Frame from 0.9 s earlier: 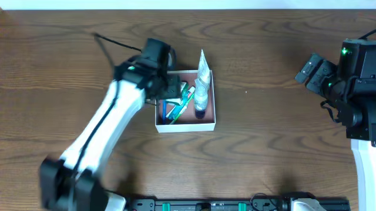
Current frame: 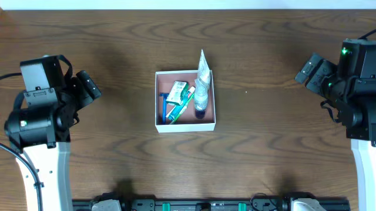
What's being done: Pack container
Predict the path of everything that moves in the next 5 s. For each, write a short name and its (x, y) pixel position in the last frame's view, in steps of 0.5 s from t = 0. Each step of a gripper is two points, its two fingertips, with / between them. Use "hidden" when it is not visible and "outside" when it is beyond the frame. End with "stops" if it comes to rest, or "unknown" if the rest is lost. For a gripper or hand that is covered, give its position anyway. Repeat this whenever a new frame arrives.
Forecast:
left gripper: (84, 73)/(99, 94) (84, 73)/(99, 94) (84, 73)/(99, 94) (84, 73)/(99, 94) (84, 73)/(99, 94) (84, 73)/(99, 94) (86, 78)/(101, 99) (97, 103)/(110, 122) (107, 129)/(120, 146) (116, 149)/(128, 165) (117, 150)/(129, 165)
right gripper: (298, 79)/(314, 56) (299, 80)/(315, 57) (288, 122)/(296, 98) (274, 154)/(277, 131) (269, 162)/(272, 139) stops

